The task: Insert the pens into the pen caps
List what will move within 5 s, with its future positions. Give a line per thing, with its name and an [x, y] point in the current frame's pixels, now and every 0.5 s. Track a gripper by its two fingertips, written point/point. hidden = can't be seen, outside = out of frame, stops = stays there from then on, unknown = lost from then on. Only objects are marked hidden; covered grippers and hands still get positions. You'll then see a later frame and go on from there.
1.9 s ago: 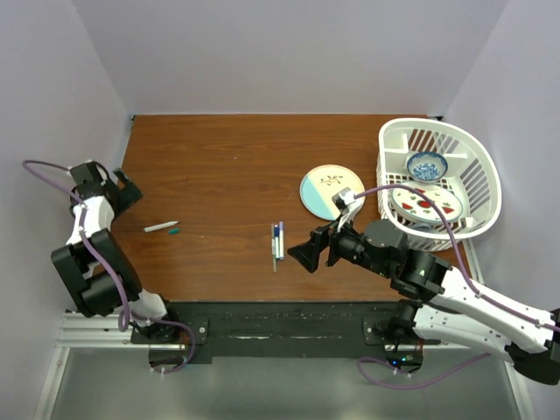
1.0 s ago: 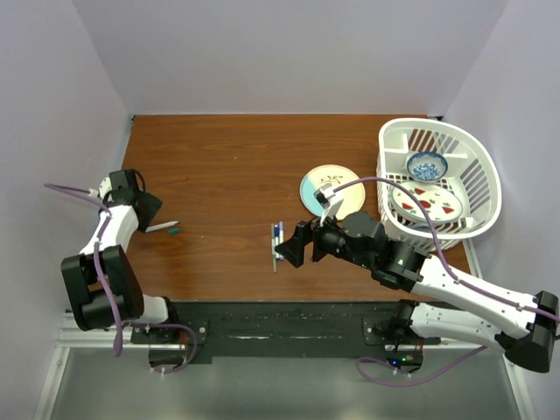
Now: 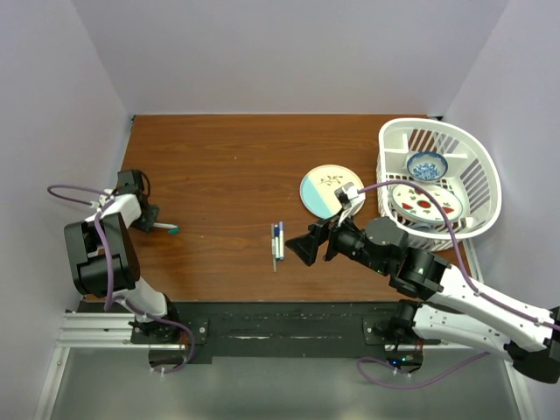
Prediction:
white marker pen: [161, 225] [162, 221] [203, 191] [236, 185] [259, 181] [263, 182] [255, 208] [244, 244] [239, 258] stops
robot's left gripper: [150, 228]/[153, 220] [154, 218]/[154, 218] [199, 156]/[199, 156] [217, 170]/[225, 169] [247, 176]/[260, 177] [263, 173]/[270, 175] [266, 199]/[266, 199] [248, 240]/[248, 240] [248, 248]/[252, 255] [227, 173]/[258, 189] [169, 173]/[200, 158]
robot's right gripper: [286, 241]/[308, 227] [294, 239]/[315, 224] [298, 239]/[320, 225] [302, 239]/[324, 225] [305, 240]/[328, 226] [309, 240]/[332, 226] [308, 242]/[331, 228] [313, 244]/[336, 231] [319, 244]/[342, 232] [310, 242]/[335, 230] [274, 234]/[297, 216]

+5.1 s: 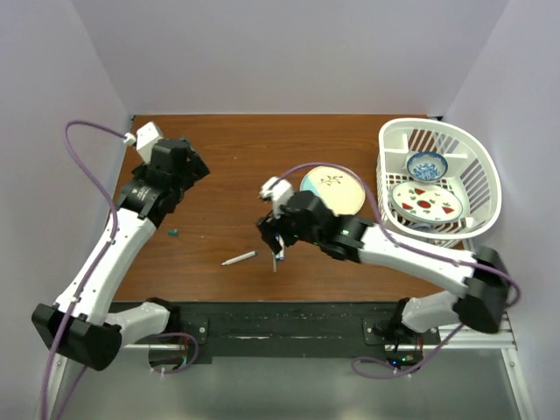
white marker pen: [239, 258] [239, 258] [239, 258] [238, 256] [242, 259] [253, 246] [263, 226] [266, 225] [267, 225] [269, 223] [272, 220]
robot's left gripper: [169, 183]/[197, 164] [151, 224]/[165, 197] [151, 239]/[161, 211] [150, 237]/[159, 211] [154, 234]/[161, 212] [171, 240]/[177, 225] [232, 204]/[243, 199] [254, 208]/[261, 208] [264, 211]/[264, 211] [264, 211]/[264, 211] [209, 189]/[224, 176]
robot's right gripper: [263, 237]/[281, 218] [246, 265]/[246, 244] [242, 269]/[241, 251] [241, 257]/[241, 257] [245, 258]/[245, 258] [257, 248]/[257, 247] [265, 229]/[266, 229] [266, 225]/[267, 225] [261, 229]/[270, 223] [263, 227]/[264, 226] [268, 224]/[269, 222]

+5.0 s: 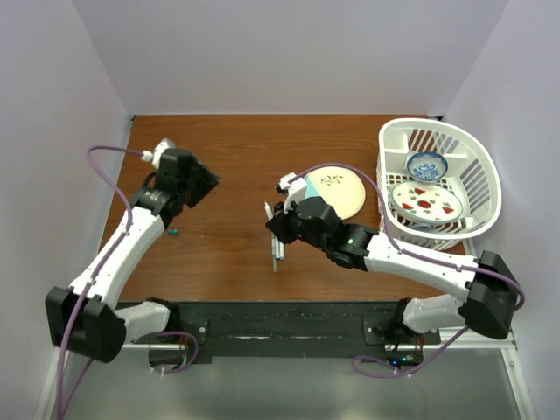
white marker pen: [272, 220] [283, 216] [287, 215] [289, 219] [291, 232] [293, 254] [288, 255] [279, 250] [276, 247] [274, 242] [270, 233]
teal pen cap: [173, 232] [173, 232] [173, 232] [174, 232] [202, 225] [267, 207] [269, 211] stops
robot's left gripper: [203, 191]/[217, 178] [172, 229]/[178, 218] [171, 236]/[175, 228] [172, 236]/[173, 234] [195, 221]/[195, 221] [272, 212]/[272, 212] [269, 217]/[269, 217] [270, 219]/[270, 219] [270, 220]/[270, 220] [271, 221]/[271, 221] [270, 222]/[274, 229]
robot's right gripper: [268, 223]/[270, 222] [279, 220]/[281, 218] [283, 219]/[286, 218] [287, 219]/[289, 218] [281, 240]/[283, 238] [286, 259]/[287, 257] [280, 260]/[281, 258] [271, 253]/[272, 252] [268, 250]/[269, 248] [266, 243]/[267, 242] [264, 237]/[265, 235]

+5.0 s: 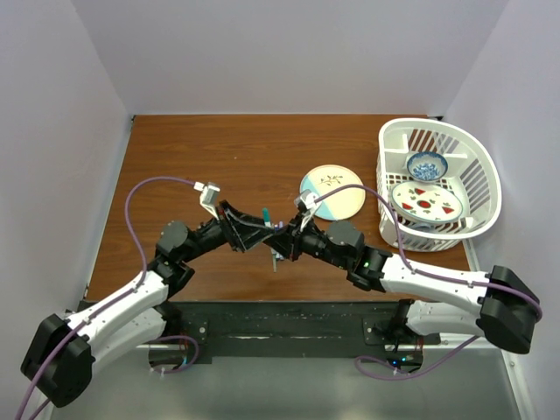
white marker pen: [270, 233] [271, 238] [275, 241] [275, 241] [276, 245] [274, 247] [275, 245] [275, 246] stops
teal pen cap: [265, 213] [266, 217] [270, 219] [270, 220] [270, 223] [269, 225] [270, 224] [270, 225] [267, 227] [264, 228] [262, 229]
robot's right gripper: [264, 237]/[266, 235] [263, 241]/[264, 239] [267, 245]/[268, 243] [268, 247]/[269, 245] [268, 250]/[269, 248] [267, 257]/[268, 254] [268, 249]/[269, 247] stops

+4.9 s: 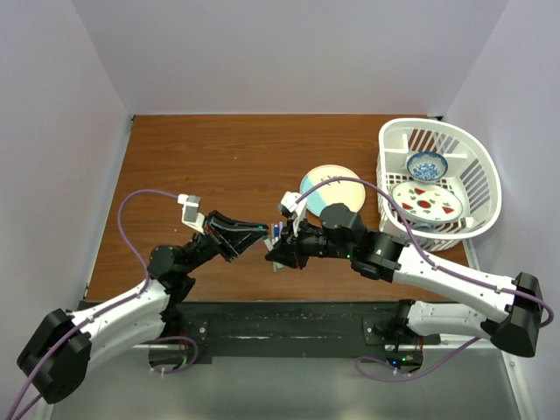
white marker pen: [271, 249] [273, 250] [277, 251] [285, 250] [288, 248] [285, 240] [286, 241] [294, 237] [297, 242] [290, 238] [277, 232]
teal pen cap: [262, 228] [265, 229] [269, 230] [277, 230] [280, 228] [276, 219] [275, 218] [284, 215] [284, 220] [277, 216] [273, 210]
robot's left gripper: [270, 233]/[270, 233] [274, 235]/[274, 236] [278, 237]/[278, 237] [287, 239]/[287, 239] [290, 237]/[290, 237] [286, 220]/[286, 221] [285, 224]/[285, 224] [294, 223]/[294, 223] [292, 226]/[292, 227] [291, 227]/[291, 227] [279, 201]/[279, 201]
robot's right gripper: [266, 252]/[268, 249] [268, 254]/[269, 252] [271, 256]/[272, 253] [281, 256]/[281, 253] [283, 253]/[284, 251] [281, 237]/[282, 235] [279, 243]/[279, 241] [289, 238]/[290, 236] [290, 242]/[291, 240] [291, 245]/[292, 243] [271, 227]/[278, 205]

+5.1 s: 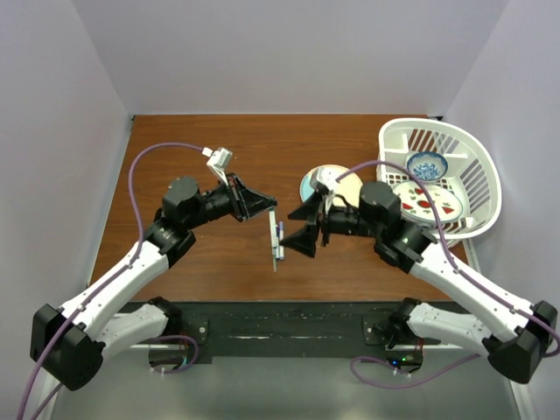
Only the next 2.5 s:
white marker pen: [273, 230] [258, 239] [256, 248] [263, 249] stops
teal pen cap: [271, 207] [257, 221] [257, 231] [265, 231] stops
robot's left gripper: [275, 201]/[275, 201] [259, 216]/[260, 216] [246, 228]/[257, 226] [238, 198]/[260, 207] [234, 212]/[254, 228] [232, 211]/[252, 226]
robot's right gripper: [280, 241]/[287, 216] [303, 253]/[316, 225] [310, 242]/[329, 221] [324, 228]/[351, 219] [332, 220]/[360, 216] [332, 221]/[360, 217]

